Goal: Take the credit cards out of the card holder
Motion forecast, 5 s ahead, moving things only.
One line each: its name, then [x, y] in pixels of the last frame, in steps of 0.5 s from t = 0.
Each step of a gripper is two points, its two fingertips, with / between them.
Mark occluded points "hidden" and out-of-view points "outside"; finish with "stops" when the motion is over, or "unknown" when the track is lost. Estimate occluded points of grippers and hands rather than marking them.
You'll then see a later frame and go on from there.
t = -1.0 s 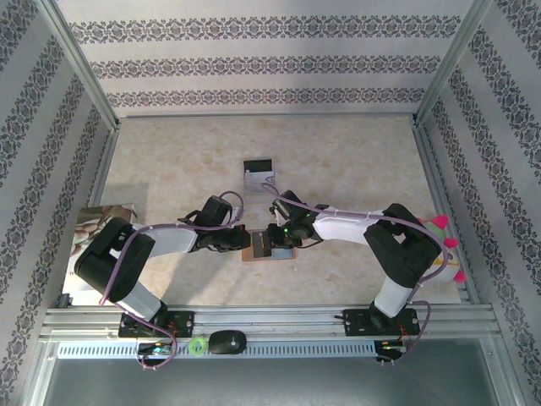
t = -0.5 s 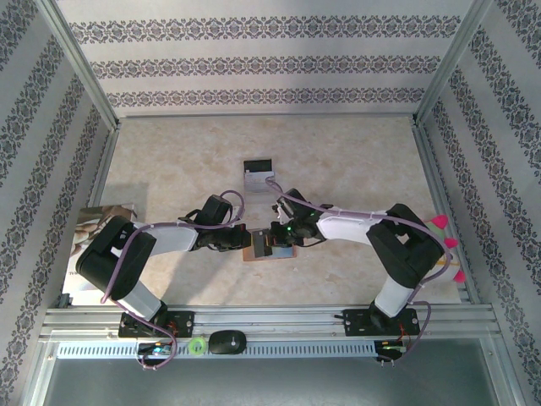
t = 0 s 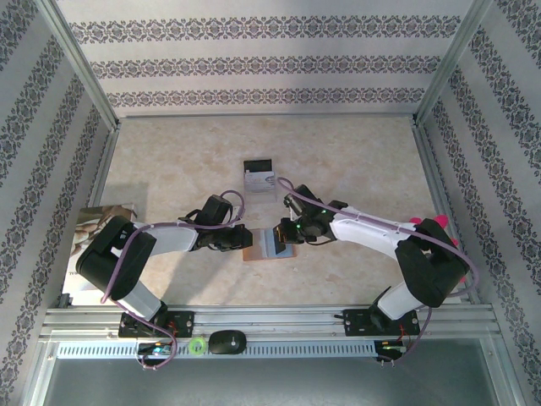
black credit card: [280, 240] [278, 224] [276, 208] [269, 187] [251, 157] [257, 164] [258, 167] stops
robot's left gripper: [250, 243]/[253, 243] [250, 243]/[254, 242] [248, 241]/[259, 239] [235, 233]/[256, 228] [214, 230]/[236, 223] [208, 233]/[231, 224] [207, 236]/[230, 226] [208, 237]/[230, 227] [209, 237]/[231, 227] [207, 232]/[230, 223] [190, 194]/[216, 187]
robot's right gripper: [283, 238]/[283, 238] [275, 239]/[276, 239] [278, 224]/[278, 224] [276, 182]/[276, 182] [254, 152]/[255, 152] [259, 160]/[259, 160] [263, 163]/[263, 162] [263, 165]/[263, 164] [261, 167]/[262, 160] [253, 141]/[261, 131] [275, 162]/[303, 156]

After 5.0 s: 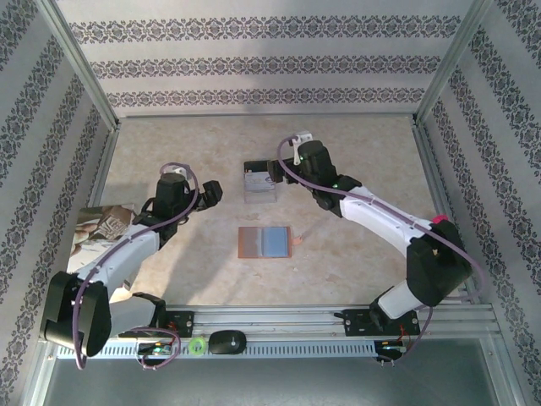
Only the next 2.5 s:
robot's left gripper: [191, 195]/[216, 187] [143, 190]/[173, 186] [157, 194]/[186, 192] stops
robot's right gripper: [274, 162]/[303, 156] [305, 156]/[336, 158] [346, 172]/[377, 178] [359, 187]/[389, 192] [357, 180]/[386, 184] [357, 180]/[386, 183]

